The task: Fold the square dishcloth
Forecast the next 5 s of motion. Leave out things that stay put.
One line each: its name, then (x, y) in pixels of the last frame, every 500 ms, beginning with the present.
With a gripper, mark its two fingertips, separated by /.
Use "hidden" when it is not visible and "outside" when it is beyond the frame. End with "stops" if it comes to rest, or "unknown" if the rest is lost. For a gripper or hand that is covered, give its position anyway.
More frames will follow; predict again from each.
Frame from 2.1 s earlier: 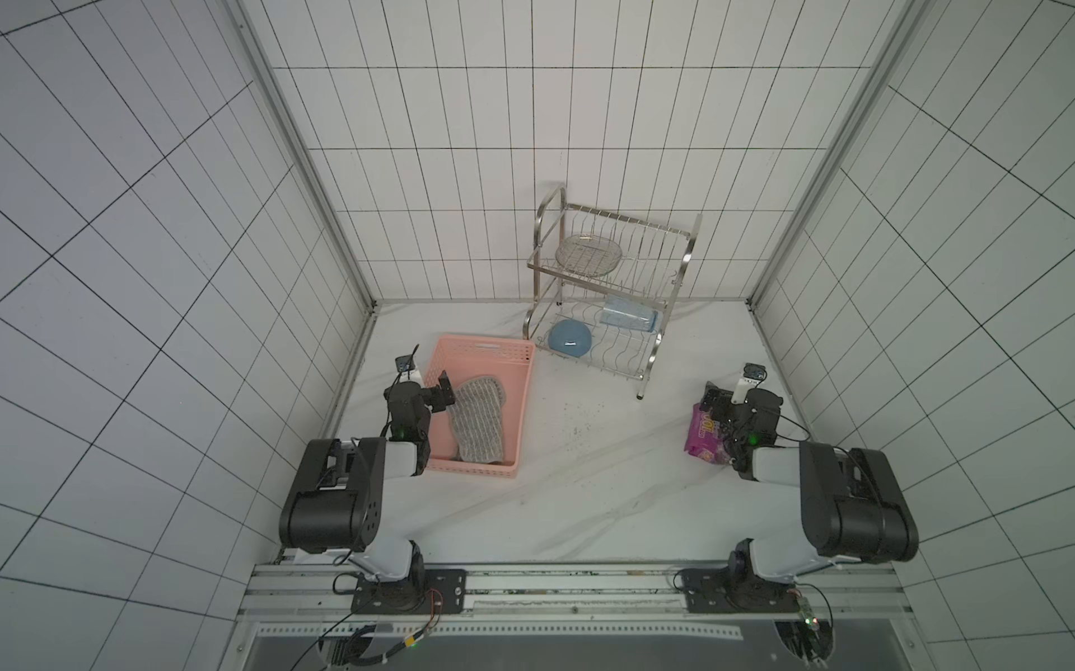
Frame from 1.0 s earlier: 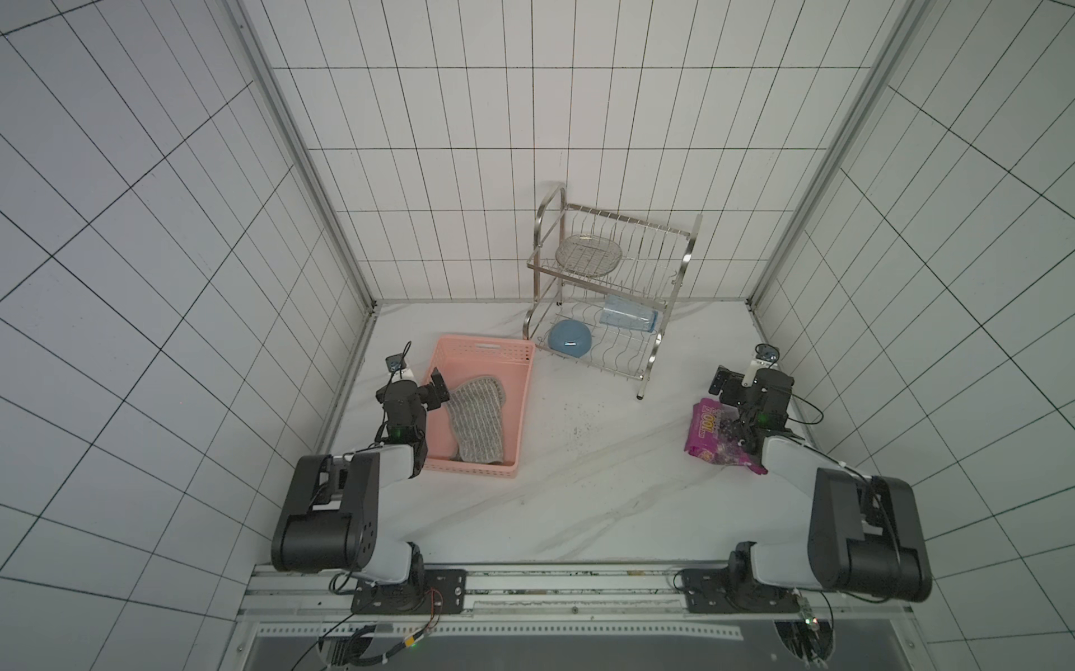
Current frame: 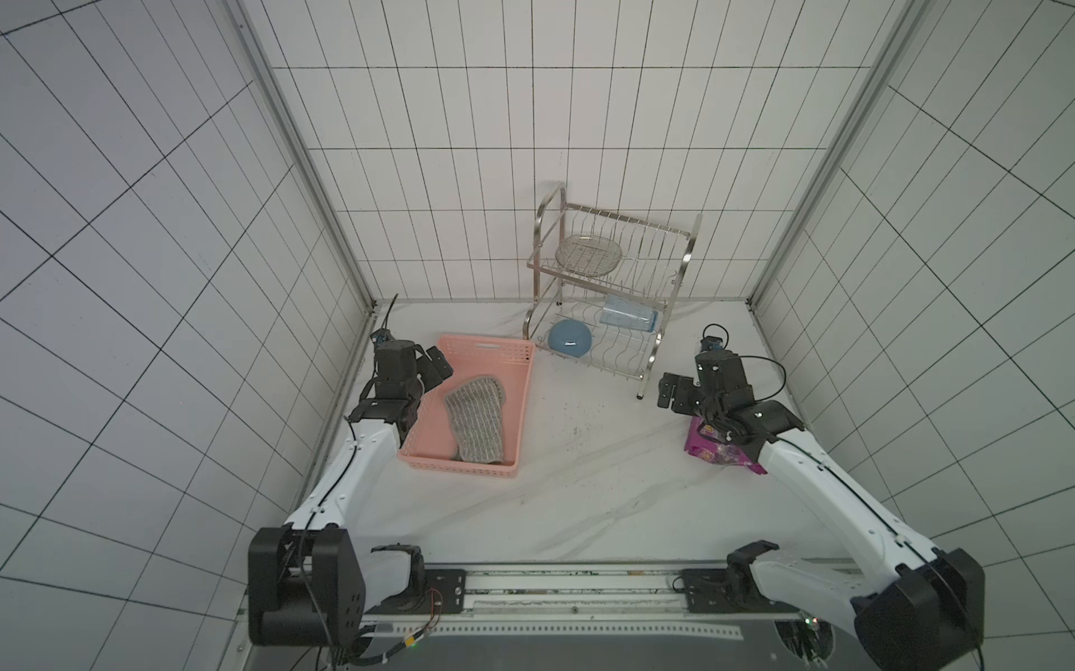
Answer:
grey striped dishcloth: (477, 418) (477, 418) (477, 418) (477, 418) (476, 416) (475, 402) (520, 373) (609, 414) (641, 427) (656, 436) (619, 438)
robot's left gripper: (405, 377)/(440, 355) (430, 398)/(466, 381) (436, 402)/(472, 389) (448, 400)/(468, 391) (455, 392)/(461, 390) (464, 357)/(465, 356) (514, 326)/(517, 327) (608, 366)/(612, 368) (658, 380)/(660, 381) (669, 388)/(670, 388) (582, 396)/(586, 397)
robot's right gripper: (661, 384)/(704, 391) (662, 392)/(706, 400) (668, 389)/(712, 398) (670, 389)/(715, 398) (670, 389)/(715, 398) (671, 387)/(716, 396) (681, 384)/(728, 394) (707, 388)/(757, 402) (723, 390)/(775, 407) (728, 392)/(782, 409) (697, 403)/(746, 414)

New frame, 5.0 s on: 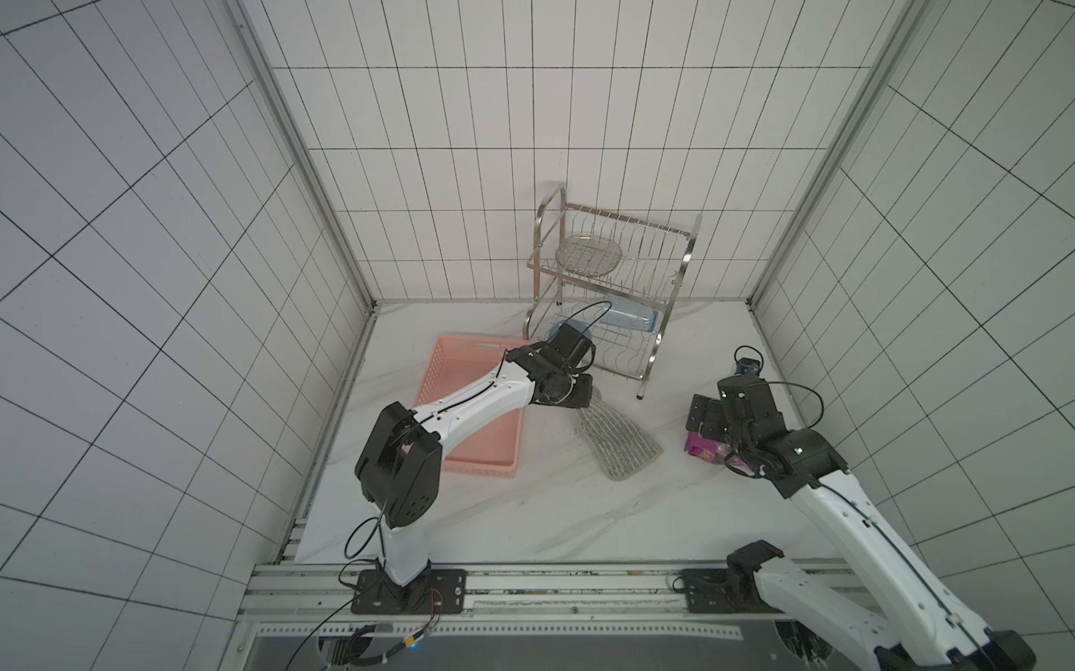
grey striped dishcloth: (616, 438) (603, 434) (603, 434) (603, 434) (603, 434) (603, 434) (607, 425) (606, 426) (596, 458) stops
robot's left gripper: (579, 397)/(583, 398) (549, 402)/(581, 403) (543, 424)/(576, 423) (516, 416)/(548, 411) (527, 415)/(561, 409) (543, 425)/(574, 419) (566, 418)/(569, 418) (561, 395)/(564, 394) (544, 475)/(559, 471) (533, 469)/(554, 463) (528, 493)/(552, 488)
robot's right gripper: (694, 405)/(743, 416) (673, 433)/(710, 443) (655, 446)/(680, 459) (648, 437)/(671, 452) (639, 438)/(657, 452) (632, 440)/(647, 452) (641, 431)/(643, 431) (658, 395)/(662, 396) (663, 475)/(677, 480) (647, 489)/(665, 495) (635, 498)/(659, 504)

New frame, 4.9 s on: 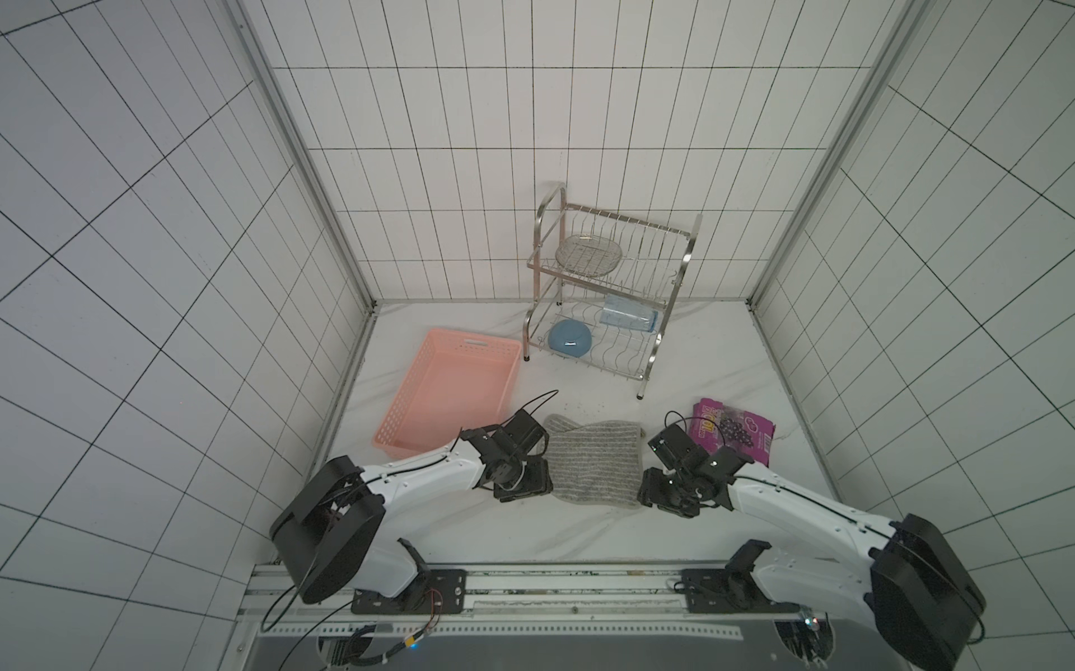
grey striped dishcloth: (595, 461) (596, 460) (598, 460) (603, 458) (606, 453) (609, 435) (614, 420) (616, 467) (606, 469) (601, 432) (598, 439)
robot's left gripper: (526, 493)/(551, 488) (532, 487)/(555, 483) (542, 482)/(551, 480) (550, 479)/(550, 479) (547, 472)/(547, 472) (551, 403)/(552, 402) (556, 388)/(556, 388) (558, 457)/(559, 457) (554, 443)/(555, 443) (559, 409)/(559, 408) (550, 428)/(552, 427)
robot's right gripper: (638, 498)/(661, 505) (634, 496)/(654, 501) (643, 503)/(644, 503) (658, 488)/(659, 488) (666, 478)/(666, 479) (675, 412)/(675, 412) (677, 397)/(678, 397) (690, 467)/(690, 467) (673, 449)/(674, 449) (661, 421)/(662, 421) (653, 447)/(654, 447)

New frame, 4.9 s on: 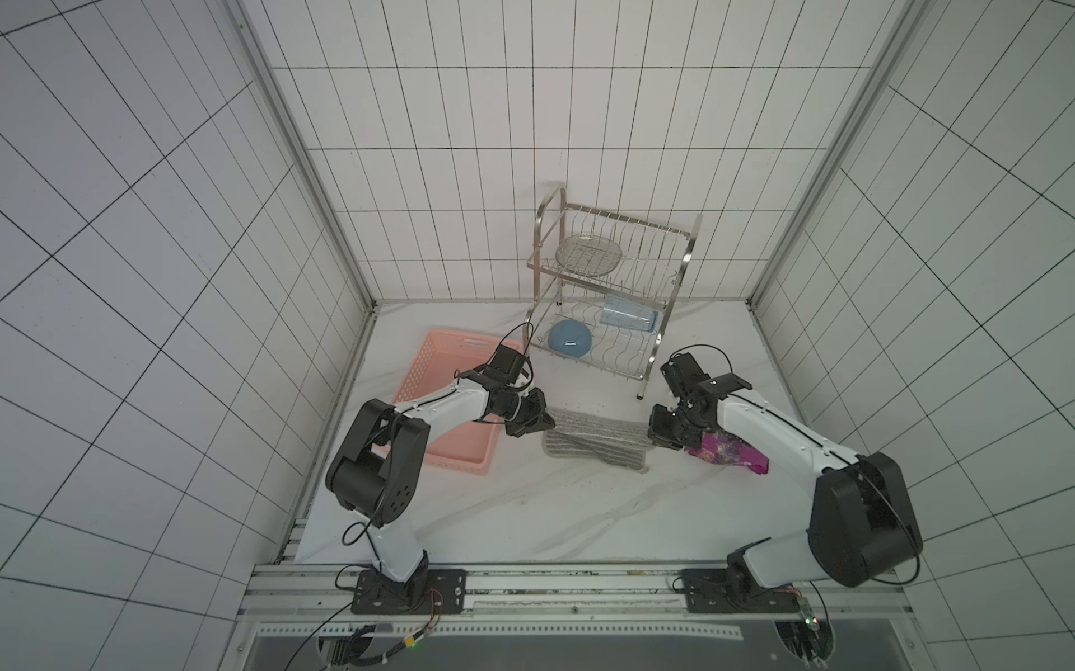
robot's left gripper: (552, 425)/(553, 424) (538, 441)/(542, 439) (535, 445)/(551, 436) (541, 427)/(564, 423) (550, 436)/(567, 434) (560, 430)/(575, 429) (561, 447)/(573, 444) (553, 455)/(571, 452) (559, 465)/(572, 463) (553, 462)/(555, 461) (549, 468)/(562, 464)
robot's right gripper: (655, 443)/(656, 443) (650, 468)/(650, 468) (651, 474)/(652, 474) (651, 467)/(655, 468) stops

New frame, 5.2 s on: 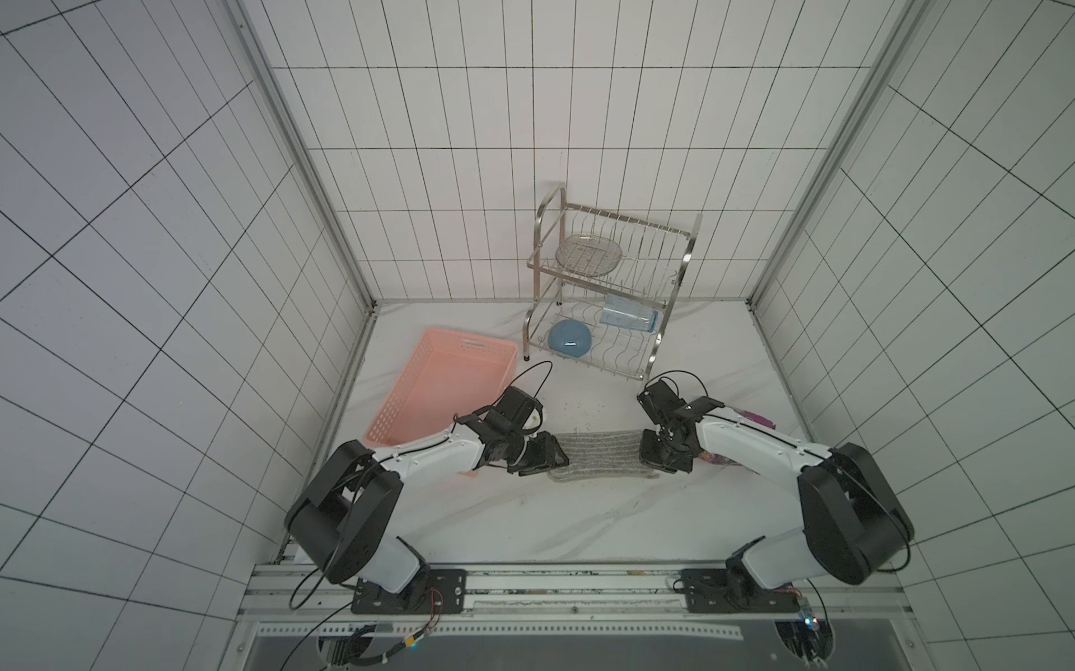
robot's right gripper: (651, 464)/(655, 466) (651, 464)/(655, 466) (650, 464)/(654, 466) (654, 466)/(658, 467) (658, 463)/(663, 464) (628, 450)/(633, 452) (606, 461)/(608, 462) (617, 460)/(619, 461) (641, 448)/(643, 450) (630, 433)/(631, 434) (635, 437)/(636, 438)

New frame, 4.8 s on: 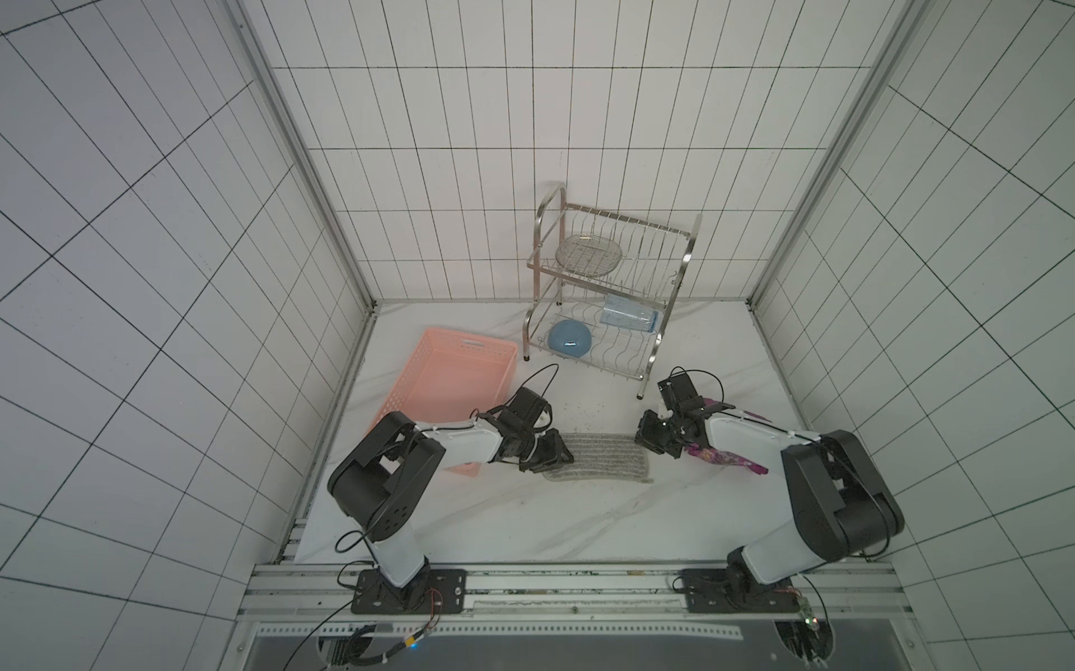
robot's left gripper: (561, 464)/(572, 460) (553, 464)/(570, 458) (532, 448)/(553, 439) (529, 465)/(545, 458) (536, 462)/(547, 456) (544, 459)/(545, 458) (552, 448)/(552, 448) (555, 447)/(556, 447) (553, 448)/(554, 447) (551, 449)/(551, 449) (549, 438)/(549, 438)
robot's right gripper: (636, 440)/(637, 441) (639, 434)/(643, 436) (633, 440)/(639, 442) (623, 454)/(628, 455) (607, 452)/(611, 452) (604, 456)/(608, 457) (586, 446)/(592, 445) (565, 452)/(581, 447) (593, 450)/(602, 450) (588, 456)/(590, 456) (577, 453)/(579, 453)

